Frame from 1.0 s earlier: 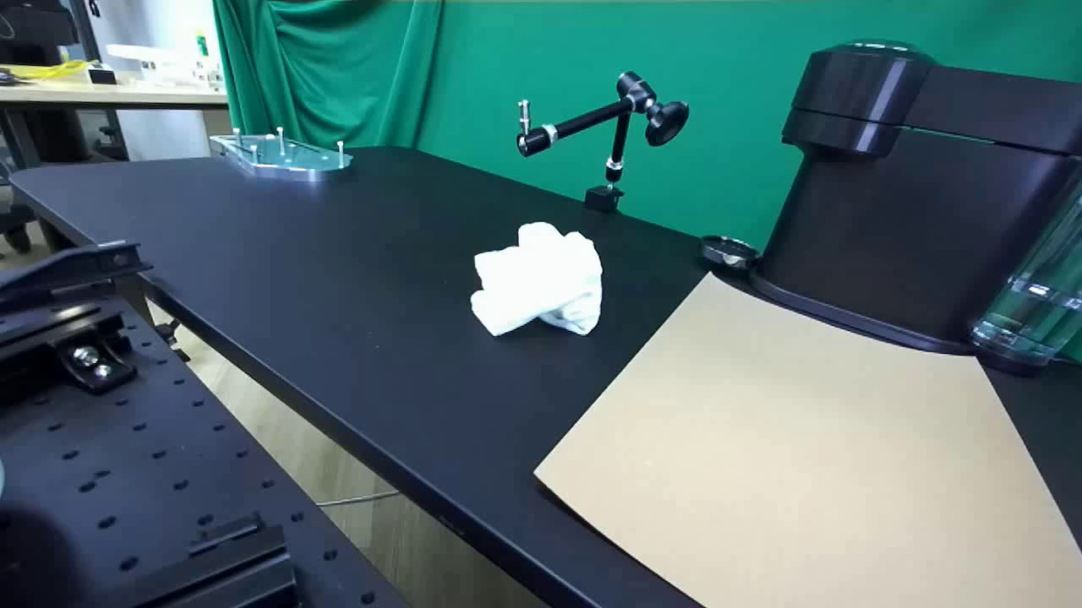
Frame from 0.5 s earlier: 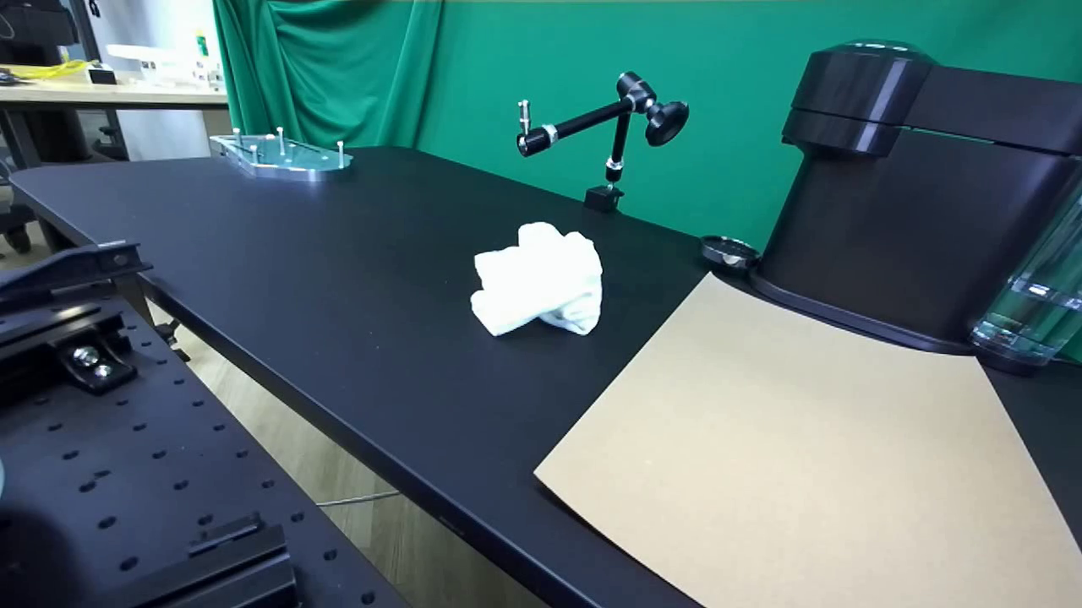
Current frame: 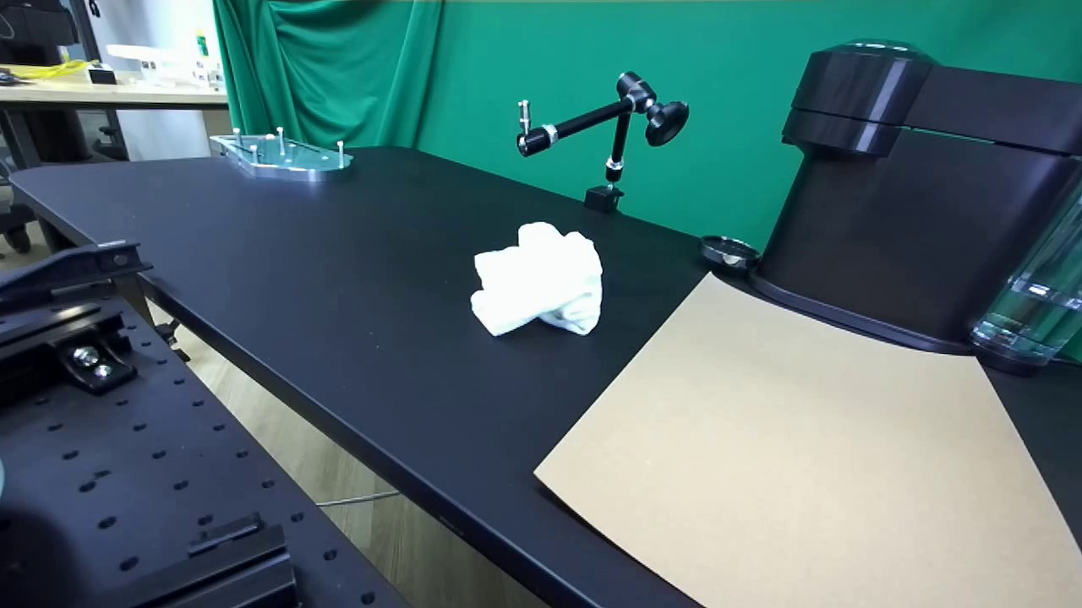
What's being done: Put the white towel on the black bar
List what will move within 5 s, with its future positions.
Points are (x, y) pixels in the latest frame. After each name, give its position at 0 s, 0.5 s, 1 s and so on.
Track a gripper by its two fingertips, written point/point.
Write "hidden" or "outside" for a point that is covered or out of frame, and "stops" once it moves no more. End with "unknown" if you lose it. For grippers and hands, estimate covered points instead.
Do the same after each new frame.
white towel: (539, 282) (539, 282) (539, 282) (539, 282) (539, 282) (539, 282) (539, 283) (541, 282) (565, 258) (570, 209) (553, 132)
gripper: outside outside (560, 65)/(471, 67) (587, 142)/(496, 135) (646, 246)/(557, 232) (640, 274)/(560, 261) (607, 289)/(565, 282) (570, 283)/(569, 283) (576, 237)/(575, 237) (602, 112)/(601, 112) (564, 6)/(563, 6)

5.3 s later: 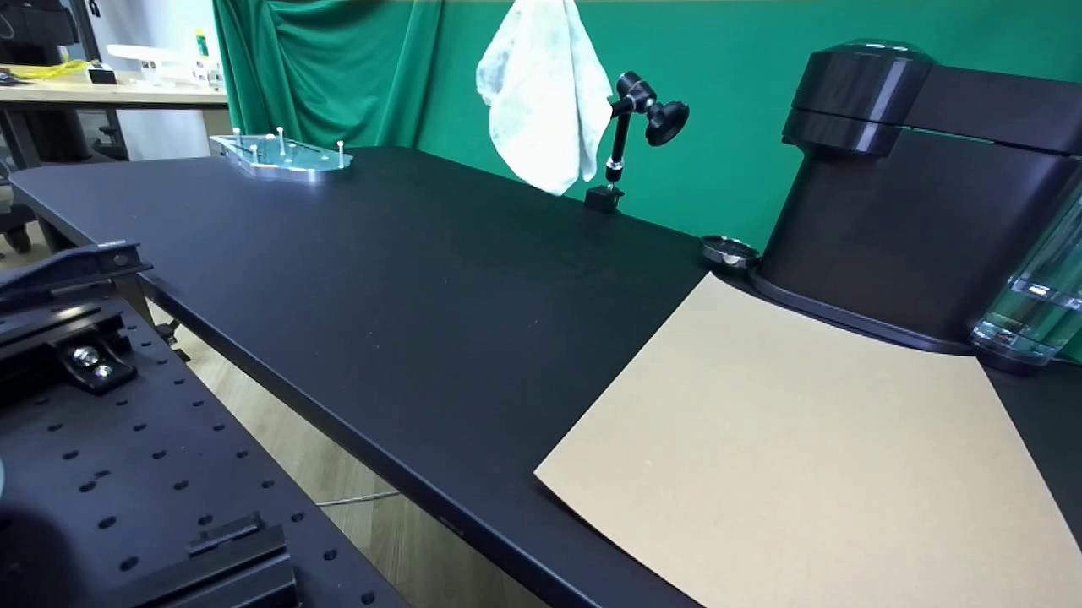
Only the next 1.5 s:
white towel: (544, 91) (550, 109) (536, 172) (536, 174)
gripper: outside (551, 8)/(550, 8) (552, 36)/(527, 36) (559, 37)/(504, 37)

